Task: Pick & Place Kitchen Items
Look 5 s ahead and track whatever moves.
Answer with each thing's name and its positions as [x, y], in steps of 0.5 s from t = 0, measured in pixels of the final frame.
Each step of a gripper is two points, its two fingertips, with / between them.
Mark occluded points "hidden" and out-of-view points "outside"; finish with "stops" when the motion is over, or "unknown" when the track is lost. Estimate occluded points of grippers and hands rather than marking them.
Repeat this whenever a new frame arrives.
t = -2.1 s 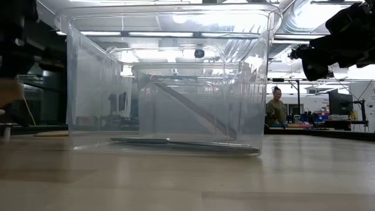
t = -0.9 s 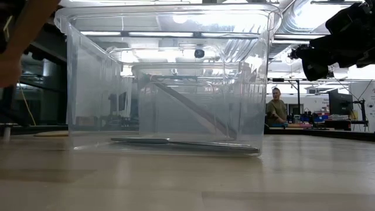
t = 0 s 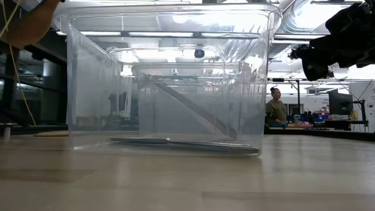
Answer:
solid wooden spoon: [34, 23] [52, 15] [70, 7] [97, 6] [135, 11] [175, 21] [197, 33] [196, 44] [190, 57] [193, 75] [193, 103]
robot's left gripper: outside outside outside outside outside [187, 2]/outside [204, 16]/[207, 12] [189, 42]/[193, 38] [182, 56]/[186, 51] [183, 62]/[187, 57] [186, 58]/[193, 51]

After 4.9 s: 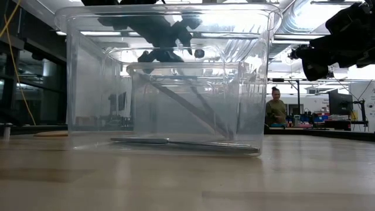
solid wooden spoon: [200, 98] [190, 105] stops
robot's left gripper: [184, 58]/[191, 51] [189, 50]/[197, 43] [198, 27]/[206, 21] [190, 20]/[197, 16] [175, 30]/[180, 28] [152, 54]/[155, 53] [129, 77]/[135, 75] [114, 95]/[123, 95] [102, 107]/[110, 109] [98, 119]/[104, 121] [94, 127]/[101, 129]

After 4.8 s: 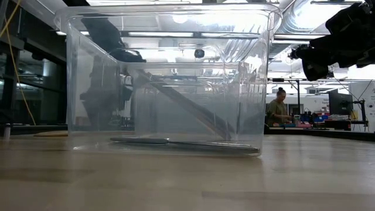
slotted wooden spoon: [81, 133] [81, 133] [81, 133] [81, 133] [81, 133] [81, 133] [80, 132] [78, 131] [77, 130] [80, 119] [92, 105]
robot's left gripper: [96, 125]/[103, 127] [95, 128]/[102, 130] [95, 135]/[101, 137] [95, 136]/[101, 137] [90, 139]/[97, 141] [91, 140]/[95, 141] [91, 140]/[93, 141] [91, 138]/[93, 139] [87, 130]/[90, 131] [92, 117]/[96, 117] [99, 102]/[102, 102]

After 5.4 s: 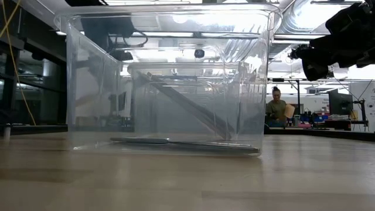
slotted wooden spoon: [103, 94] [121, 68] [136, 53] [154, 37] [166, 32] [176, 30] [180, 34] [178, 42] [181, 50] [183, 53] [185, 56]
robot's left gripper: [109, 88]/[112, 88] [123, 65]/[126, 65] [136, 50]/[139, 50] [157, 34]/[159, 33] [168, 20]/[170, 18] [178, 15]/[179, 12] [182, 15]/[183, 11] [176, 34]/[178, 31] [179, 46]/[182, 42] [182, 49]/[185, 44] [181, 45]/[185, 41]

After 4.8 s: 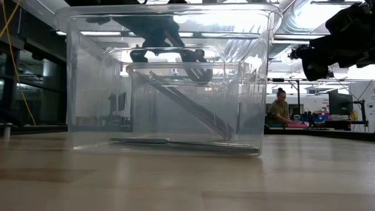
slotted wooden spoon: [185, 55] [184, 59] [184, 62] [186, 63] [187, 86] [189, 107] stops
robot's left gripper: [180, 48]/[183, 44] [181, 46]/[185, 42] [178, 52]/[183, 48] [181, 53]/[186, 48] [176, 54]/[188, 43] [181, 15]/[193, 6] [185, 19]/[191, 12] [154, 31]/[157, 24] [124, 42]/[125, 33] [116, 54]/[113, 45] [108, 53]/[104, 43]

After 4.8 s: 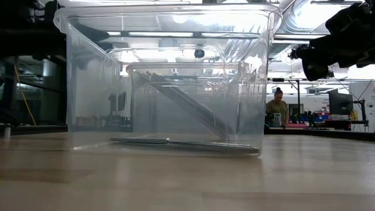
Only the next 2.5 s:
robot's left gripper: [113, 49]/[110, 40] [103, 62]/[98, 53] stops

